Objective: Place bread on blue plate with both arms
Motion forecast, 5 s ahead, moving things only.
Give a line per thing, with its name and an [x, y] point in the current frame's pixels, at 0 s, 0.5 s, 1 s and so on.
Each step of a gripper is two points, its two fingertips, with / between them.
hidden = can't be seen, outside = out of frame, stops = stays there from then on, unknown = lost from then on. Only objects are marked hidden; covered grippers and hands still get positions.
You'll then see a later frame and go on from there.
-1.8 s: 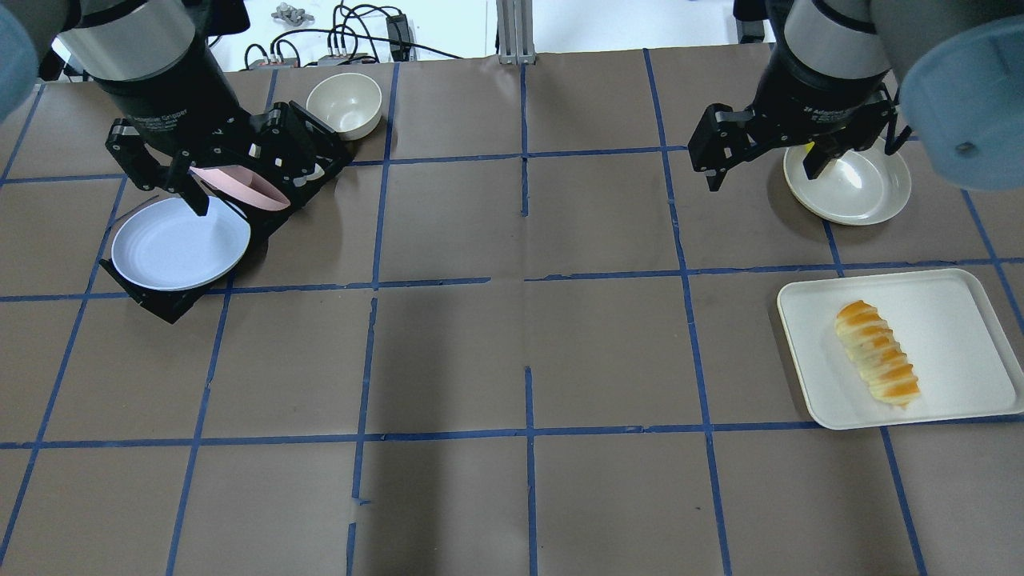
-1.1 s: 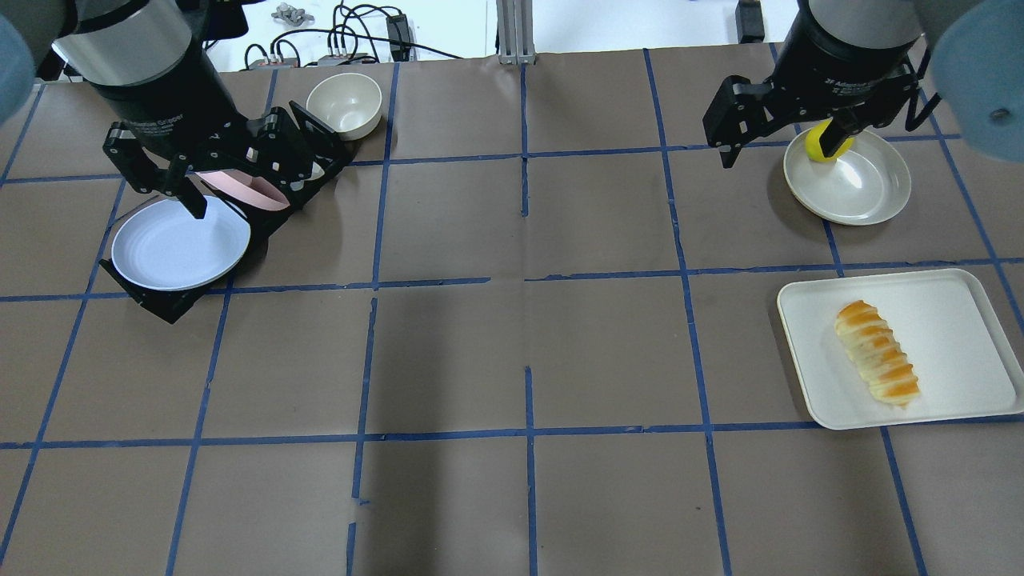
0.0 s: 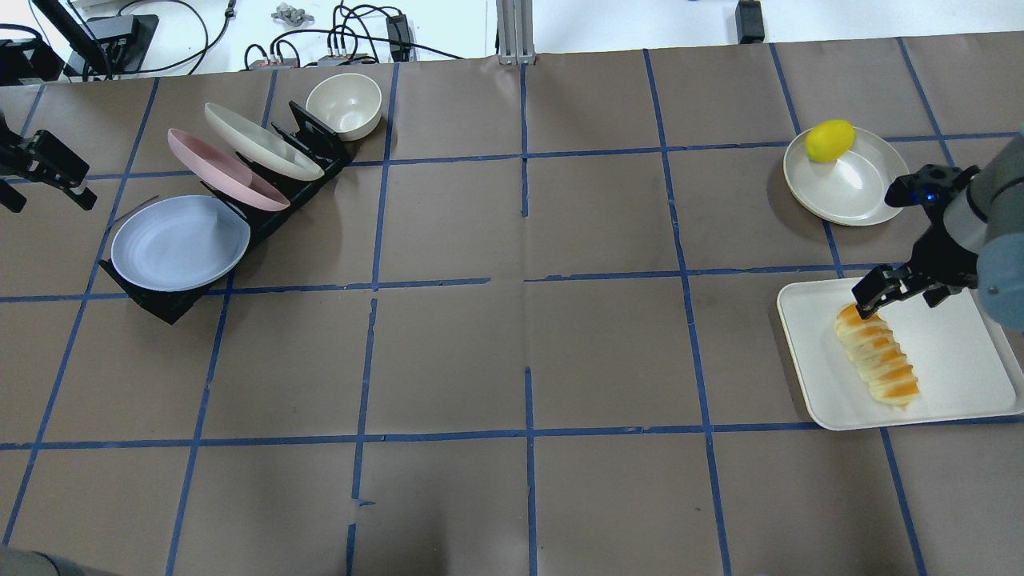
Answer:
blue plate: [181, 242] [181, 242] [181, 242] [180, 242] [175, 240] [147, 235] [140, 260] [246, 255] [372, 245] [492, 236] [506, 247]
striped bread roll: [877, 352] [877, 352] [878, 353] [891, 340] [932, 298] [970, 219] [863, 190] [815, 193] [779, 201] [741, 209] [691, 198]
robot's left gripper: [27, 206]/[92, 203] [57, 220]/[110, 219] [95, 232]/[140, 230] [118, 238]/[141, 237] [122, 231]/[125, 231] [88, 221]/[91, 221] [68, 243]/[72, 243] [176, 242]/[179, 242] [316, 232]/[319, 232] [430, 220]/[432, 220] [463, 234]/[469, 234]
robot's right gripper: [863, 306]/[927, 295] [845, 345]/[901, 338] [843, 349]/[895, 343] [857, 346]/[882, 342] [909, 292]/[920, 290] [946, 213]/[958, 211] [841, 164]/[854, 162] [741, 185]/[752, 182] [718, 195]/[728, 193] [718, 196]/[728, 194] [699, 183]/[708, 181]

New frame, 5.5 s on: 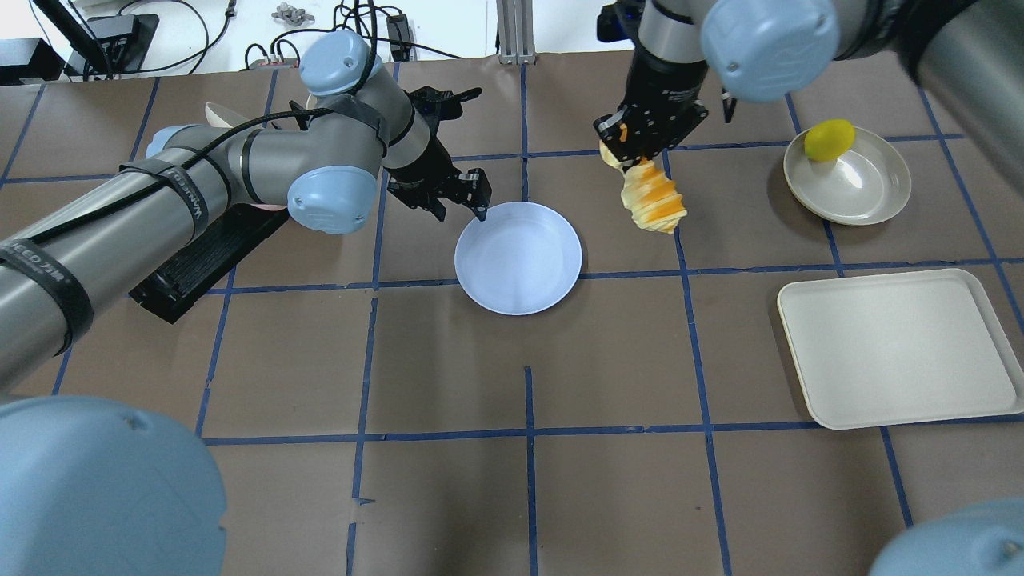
striped bread roll: [646, 187] [564, 216] [539, 236] [529, 249] [519, 256] stops
robot's left gripper: [444, 215]/[478, 214] [336, 197]/[395, 192] [235, 187]/[311, 184] [206, 192]/[290, 187] [206, 200]/[290, 195] [197, 192]/[283, 187] [177, 196]/[263, 187] stops
robot's right gripper: [632, 175]/[640, 173] [547, 200]/[554, 198] [526, 222]/[532, 220] [517, 233]/[524, 232] [505, 248]/[535, 239] [498, 236]/[551, 222] [528, 150]/[586, 139] [628, 83]/[695, 80] [692, 90]/[768, 90] [708, 134]/[791, 133] [722, 176]/[806, 171]

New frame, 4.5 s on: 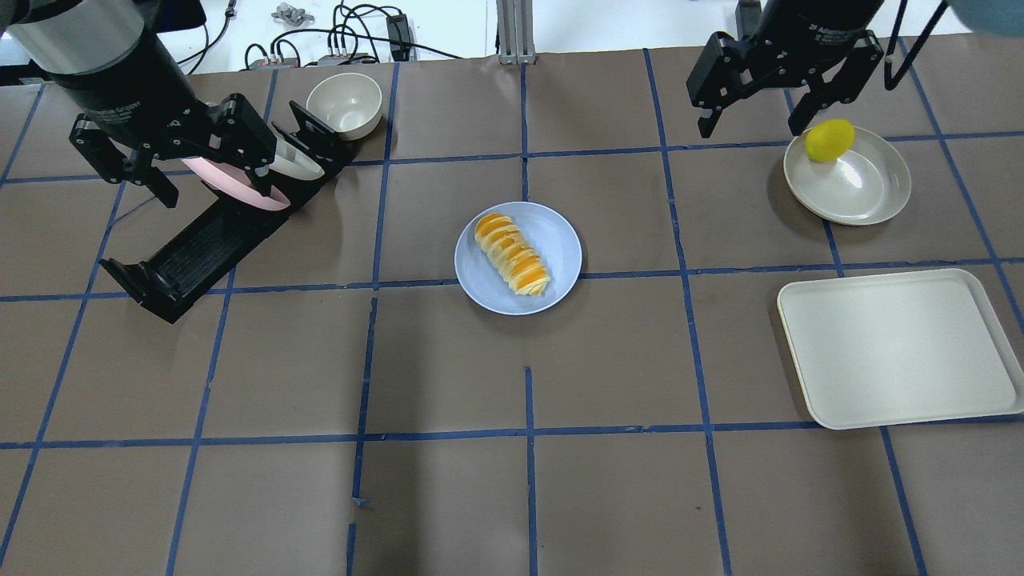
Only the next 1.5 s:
robot's right gripper: [706, 131]/[789, 129] [722, 176]/[806, 170] [725, 174]/[811, 168] [730, 173]/[817, 167]

